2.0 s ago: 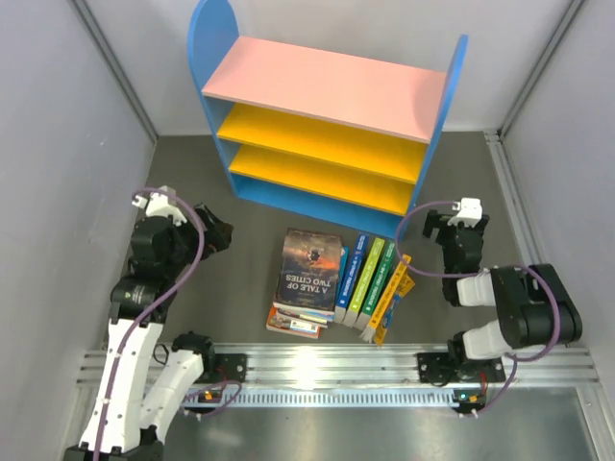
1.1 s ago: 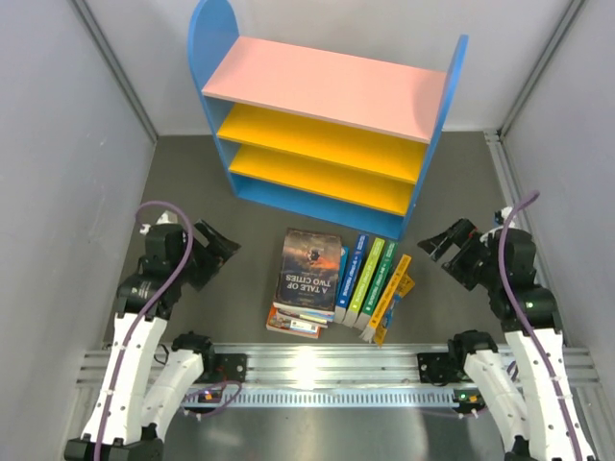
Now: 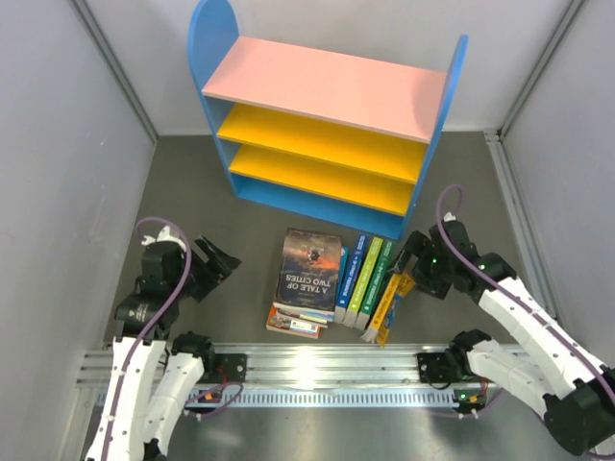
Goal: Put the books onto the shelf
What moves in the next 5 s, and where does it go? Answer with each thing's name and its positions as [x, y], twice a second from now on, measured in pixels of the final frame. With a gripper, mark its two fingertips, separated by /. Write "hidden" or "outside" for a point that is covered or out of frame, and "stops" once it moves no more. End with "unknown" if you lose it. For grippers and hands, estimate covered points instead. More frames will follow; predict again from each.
blue book with yellow spine: [389, 300] [389, 303] [397, 258] [364, 222] [348, 185] [360, 147] [365, 154] [364, 160] stops
robot's left gripper: [220, 279]/[239, 262] [220, 283]/[240, 265] [222, 229]/[247, 211] [318, 197]/[339, 187] [341, 207]/[353, 199] [339, 211]/[346, 204] [341, 202]/[347, 195] [338, 191]/[343, 184] [283, 176]/[287, 167] [310, 182]/[322, 167] [317, 172]/[321, 157]
robot's right gripper: [389, 269]/[416, 286] [401, 280]/[406, 283] [415, 231]/[421, 234] [382, 191]/[385, 194] [367, 157]/[369, 161] [380, 116]/[380, 121] [385, 129]/[385, 133] [387, 137]/[386, 142] [385, 134]/[385, 139] stops

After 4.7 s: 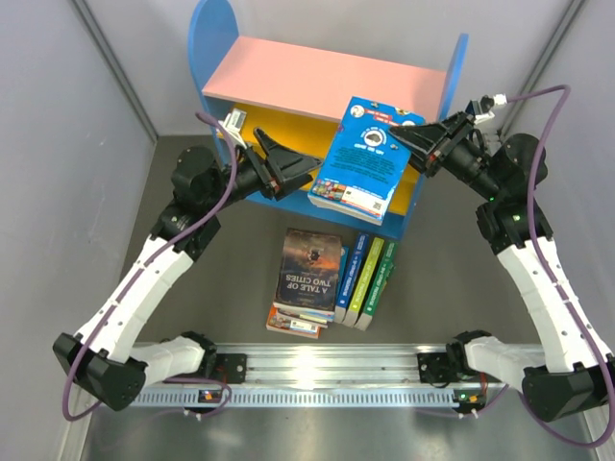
blue book with yellow spine: [366, 159] [364, 161] [361, 162] [359, 162] [360, 155] [362, 147] [366, 137] [377, 103] [395, 73] [384, 86] [384, 86]
robot's left gripper: [312, 176]/[321, 161] [318, 167]/[320, 153] [311, 162]/[313, 146] [305, 160]/[310, 146] [325, 179]/[340, 168] [327, 184]/[336, 170] [338, 158]/[339, 154] [342, 109]/[345, 104] [380, 88]/[383, 82] [344, 94]/[373, 81] [321, 99]/[362, 101]
robot's right gripper: [388, 131]/[387, 135] [384, 133]/[383, 138] [381, 136]/[381, 140] [379, 137]/[378, 142] [377, 136]/[377, 140] [380, 116]/[378, 121] [385, 118]/[382, 123] [454, 107]/[435, 134] [450, 132]/[433, 156] [446, 137]/[430, 162] [439, 147]/[427, 172]

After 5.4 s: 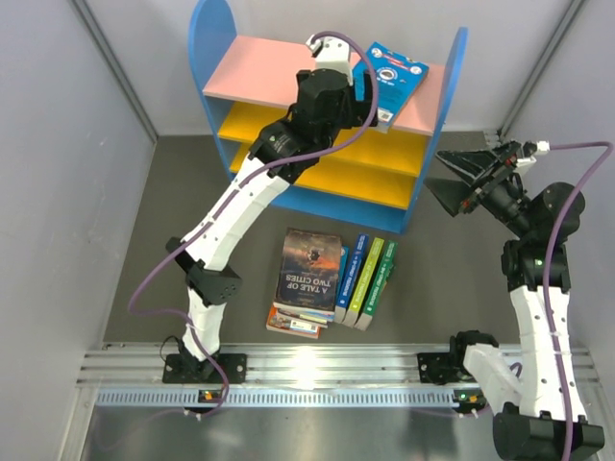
blue book with yellow spine: [384, 86] [396, 82] stops
dark green book: [377, 285] [377, 285] [377, 285] [376, 285] [375, 285] [379, 284] [385, 282] [389, 262] [393, 241] [370, 217] [334, 180]
robot's left gripper: [330, 100]/[371, 100] [358, 102]/[398, 103] [316, 96]/[359, 93] [242, 123]/[284, 112] [212, 167]/[251, 152] [219, 174]/[259, 160] [281, 187]/[321, 188] [367, 255]/[405, 277] [376, 276]/[400, 289] [349, 270]/[358, 273] [305, 213]/[309, 211]
robot's right gripper: [437, 152]/[426, 177] [437, 153]/[427, 178] [418, 187]/[431, 210] [388, 259]/[399, 268] [383, 265]/[393, 273] [379, 267]/[385, 271] [394, 266]/[399, 269] [402, 240]/[407, 243] [400, 228]/[405, 231] [396, 214]/[424, 234] [409, 214]/[435, 235]

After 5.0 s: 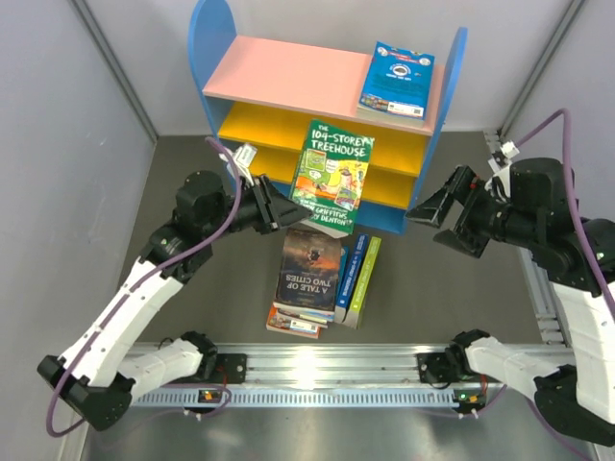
dark green book: [332, 178] [331, 171] [291, 132] [261, 117] stops
robot's left gripper: [306, 212]/[311, 211] [309, 200]/[312, 196] [276, 162]/[279, 157] [243, 153]/[255, 139] [222, 157]/[243, 138] [232, 160]/[232, 160] [264, 174]/[264, 174] [247, 158]/[247, 158] [231, 167]/[236, 163] [215, 196]/[237, 181] [207, 208]/[229, 195]
robot's right gripper: [408, 214]/[435, 235] [409, 217]/[435, 238] [402, 219]/[428, 240] [396, 217]/[422, 238] [390, 215]/[416, 235] [389, 220]/[415, 239] [391, 224]/[417, 243] [399, 220]/[425, 239] [388, 265]/[414, 282] [367, 265]/[391, 277] [361, 268]/[377, 275]

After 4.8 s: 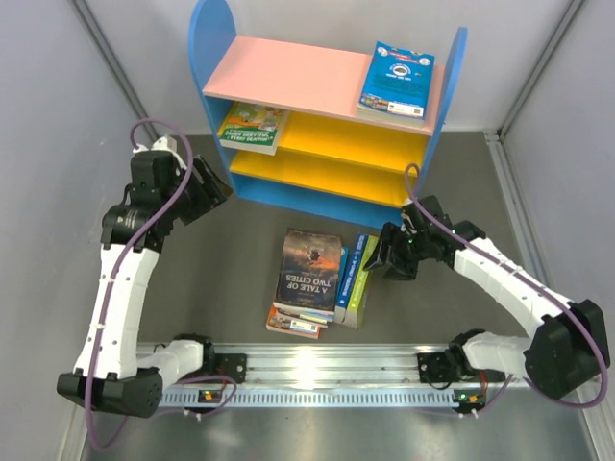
lime green book: [361, 281] [361, 282] [365, 283] [369, 283] [371, 275] [369, 266] [370, 262] [362, 253] [339, 237] [301, 192] [308, 184]
robot's left gripper: [209, 205]/[231, 191] [207, 209]/[228, 196] [208, 209]/[228, 196] [219, 210]/[241, 200] [329, 237]/[359, 247] [360, 264]/[388, 279] [368, 273]/[380, 279] [348, 274]/[366, 281] [342, 267]/[351, 270] [287, 208]/[294, 208] [289, 199]/[293, 195]
robot's right gripper: [366, 269]/[383, 277] [362, 267]/[378, 275] [359, 267]/[376, 275] [367, 279]/[373, 281] [370, 265]/[376, 267] [365, 260]/[371, 263] [365, 256]/[371, 259] [362, 255]/[368, 259] [359, 236]/[383, 254] [394, 219]/[418, 243] [392, 228]/[417, 251]

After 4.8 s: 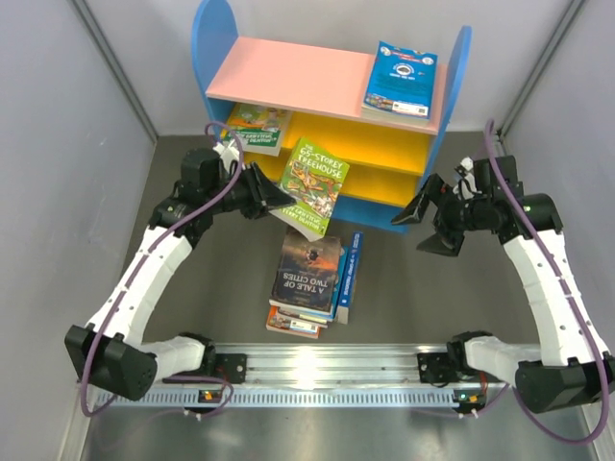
lime green book: [309, 189] [304, 172] [282, 141] [263, 114] [260, 110] [260, 109] [260, 109] [260, 109] [262, 106] stops
robot's left gripper: [290, 203]/[294, 199] [281, 179]/[283, 174] [261, 139]/[261, 134] [245, 123]/[246, 117] [242, 129]/[245, 112] [222, 142]/[235, 118] [217, 150]/[227, 134] [247, 147]/[247, 147] [251, 143]/[251, 143] [234, 148]/[251, 130] [217, 188]/[240, 170]
robot's right gripper: [393, 222]/[417, 246] [392, 238]/[417, 261] [392, 240]/[417, 262] [389, 239]/[414, 261] [389, 241]/[413, 262] [388, 240]/[413, 262] [388, 244]/[412, 266] [390, 250]/[413, 272] [393, 252]/[417, 274] [390, 260]/[414, 282] [348, 268]/[375, 283]

